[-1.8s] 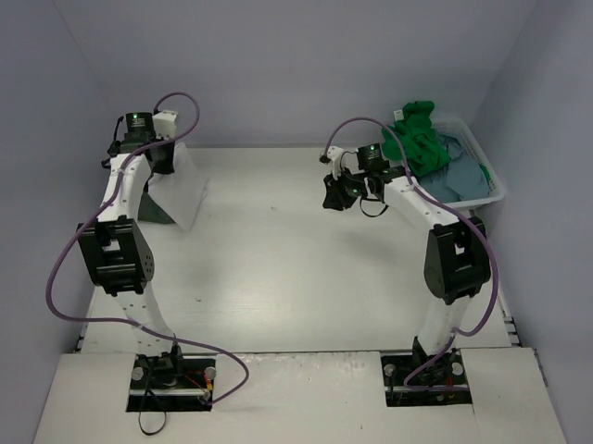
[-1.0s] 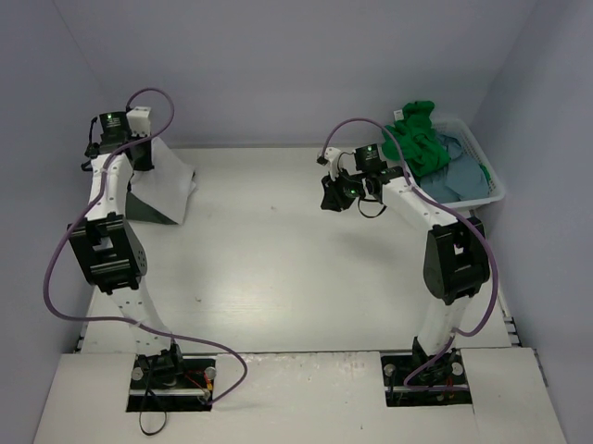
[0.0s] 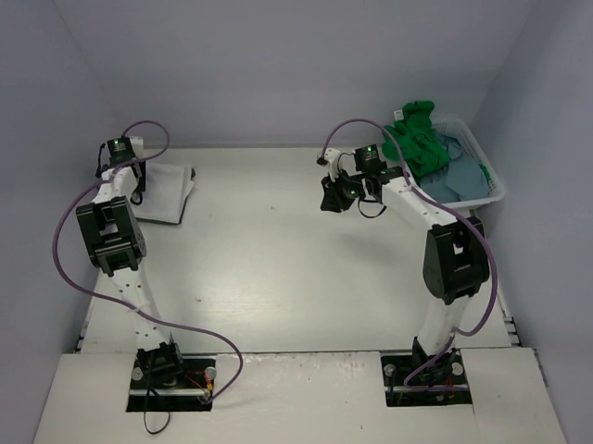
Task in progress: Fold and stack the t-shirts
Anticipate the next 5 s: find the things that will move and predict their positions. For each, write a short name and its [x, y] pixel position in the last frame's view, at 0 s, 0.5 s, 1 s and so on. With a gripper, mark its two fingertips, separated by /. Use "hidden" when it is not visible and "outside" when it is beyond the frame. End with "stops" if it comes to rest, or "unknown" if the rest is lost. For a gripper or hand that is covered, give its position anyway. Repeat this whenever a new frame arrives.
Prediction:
green t-shirt: [415, 142] [415, 142] [415, 142] [415, 142] [415, 142] [409, 141] [386, 157] [356, 211] [338, 237] stops
left gripper: [132, 190]/[140, 190] [129, 179]/[142, 179] [129, 153]/[152, 152] [156, 192]/[178, 189] [163, 202]/[185, 198] [164, 202]/[186, 198] [165, 208]/[188, 203] [167, 214]/[190, 209] [169, 217]/[191, 211] [171, 223]/[192, 217] [174, 231]/[195, 226]
right gripper: [321, 208]/[337, 212] [319, 211]/[335, 214] [343, 163]/[360, 190] [368, 146]/[384, 166] [384, 148]/[401, 158] [398, 140]/[404, 143] [400, 121]/[403, 125] [383, 155]/[385, 159] [358, 180]/[368, 196] [347, 217]/[361, 237] [327, 263]/[337, 270]

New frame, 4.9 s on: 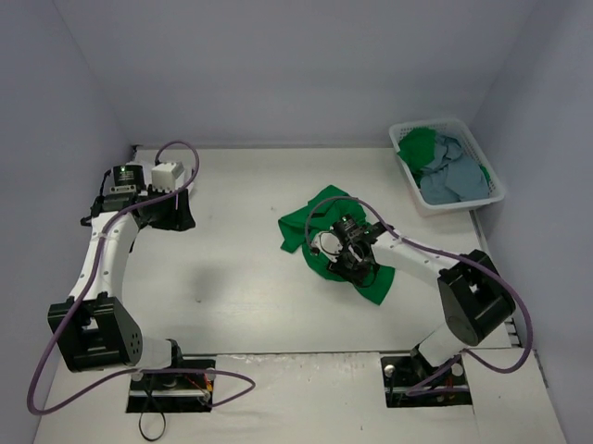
green t-shirt: [337, 241] [332, 235] [326, 229] [322, 223] [327, 219] [328, 218] [328, 218] [328, 218] [328, 218] [330, 219] [336, 223]
left gripper: [173, 230]/[195, 226] [175, 232]/[196, 228] [177, 234]/[198, 230] [184, 235]/[205, 231] [226, 227]/[245, 226] [264, 226]/[282, 229] [264, 229]/[281, 233] [260, 231]/[278, 235] [258, 233]/[276, 236] [267, 230]/[283, 232] [294, 223]/[309, 225]
right gripper: [329, 267]/[339, 275] [322, 246]/[330, 252] [315, 225]/[320, 229] [315, 205]/[317, 208] [348, 189]/[352, 191] [361, 187]/[377, 202] [349, 210]/[367, 226] [339, 232]/[357, 246] [338, 242]/[350, 250] [364, 225]/[368, 228] [393, 216]/[396, 219]

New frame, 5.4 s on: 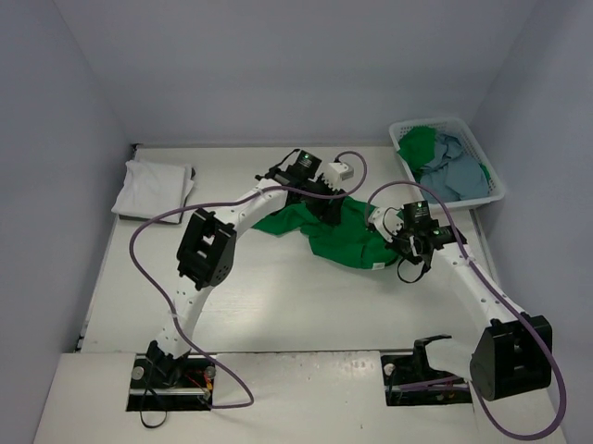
green t-shirt: [338, 231] [341, 233] [341, 234] [324, 222] [311, 202] [308, 190] [313, 213] [319, 256] [309, 267] [304, 264] [299, 261]
left gripper: [324, 221]/[338, 225] [319, 245]/[334, 250] [319, 244]/[332, 248] [304, 217]/[311, 218] [274, 173]/[277, 172] [245, 149]/[247, 146] [242, 159]/[243, 155] [259, 191]/[261, 188] [256, 211]/[259, 209] [244, 203]/[247, 201] [231, 195]/[235, 193]
right gripper: [388, 245]/[391, 248] [385, 254]/[388, 257] [385, 254]/[388, 257] [384, 247]/[387, 250] [382, 211]/[385, 213] [406, 174]/[409, 177] [410, 150]/[412, 153] [363, 144]/[366, 147] [330, 184]/[335, 189] [320, 213]/[331, 224] [310, 243]/[327, 259]

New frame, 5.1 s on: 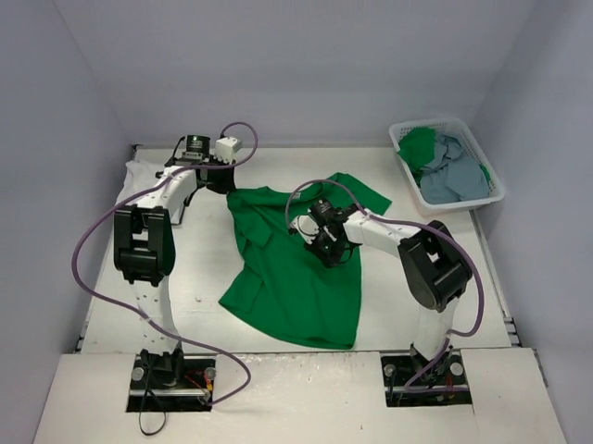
green t-shirt: [298, 261] [313, 236] [316, 226] [313, 227] [309, 228] [309, 228] [309, 220] [312, 213] stops
left gripper: [229, 193]/[233, 191] [223, 217]/[227, 215] [225, 237]/[229, 235] [226, 241]/[229, 239] [223, 232]/[227, 230] [223, 230]/[227, 228] [215, 228]/[227, 230] [219, 225]/[238, 230] [276, 238]/[295, 240] [288, 254]/[301, 253] [292, 258]/[303, 257]
right gripper: [309, 248]/[326, 265] [318, 206]/[325, 212] [323, 189]/[338, 205] [313, 221]/[336, 244] [306, 264]/[327, 288] [315, 277]/[326, 289] [334, 243]/[339, 247] [351, 218]/[354, 220] [358, 221]/[360, 224] [358, 228]/[360, 231] [359, 228]/[361, 230]

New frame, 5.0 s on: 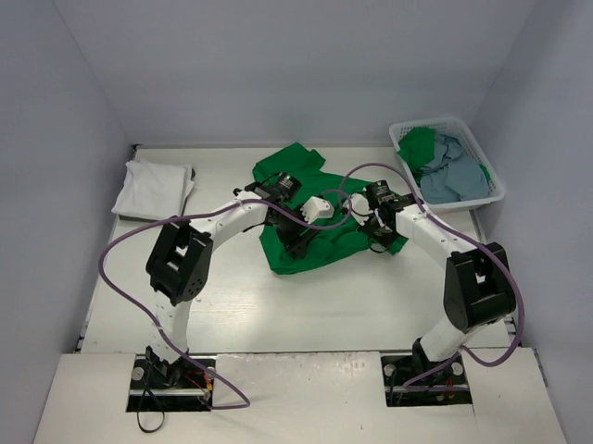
green t-shirt: [315, 212] [315, 212] [316, 212] [316, 204] [316, 205] [316, 206] [313, 207] [313, 207] [313, 208] [316, 201] [319, 194]
left gripper: [292, 258]/[303, 257] [294, 258]/[301, 258] [285, 244]/[289, 244] [225, 199]/[229, 198] [211, 200]/[227, 191] [263, 246]/[278, 248] [275, 242]/[289, 236] [278, 242]/[292, 236] [280, 238]/[286, 237] [256, 210]/[260, 208] [228, 177]/[231, 174]
right gripper: [359, 228]/[361, 230] [359, 229]/[361, 232] [364, 229]/[367, 232] [382, 206]/[385, 208] [388, 205]/[391, 208] [383, 213]/[386, 216] [380, 220]/[383, 223] [380, 222]/[383, 225] [380, 224]/[383, 226] [384, 203]/[387, 205] [389, 178]/[392, 181]

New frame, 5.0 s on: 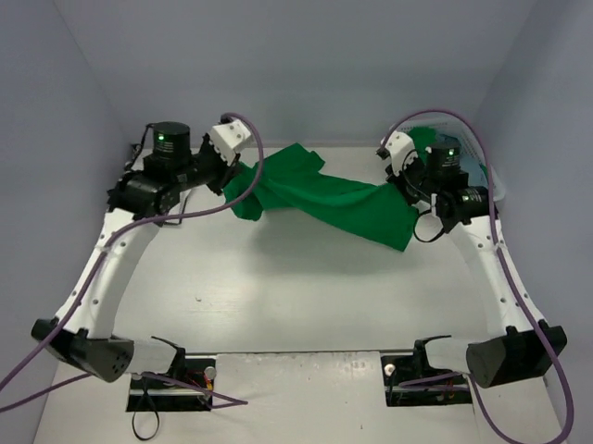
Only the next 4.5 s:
green t-shirt: [320, 193] [292, 214] [287, 235] [295, 245] [301, 245] [308, 244] [310, 237] [311, 227] [312, 219] [312, 219]
left gripper: [229, 178]/[232, 175] [188, 160]/[189, 155] [162, 167]/[161, 161] [172, 177]/[171, 172] [203, 176]/[204, 173] [234, 174]/[238, 173] [240, 179]/[244, 179] [235, 187]/[239, 187] [234, 203]/[239, 203] [242, 205]/[249, 205]
right gripper: [388, 179]/[391, 181] [409, 175]/[411, 178] [431, 176]/[432, 180] [426, 177]/[427, 181] [400, 174]/[401, 178] [373, 171]/[375, 174] [360, 178]/[367, 186] [352, 190]/[367, 205] [346, 211]/[365, 232] [346, 223]/[364, 243]

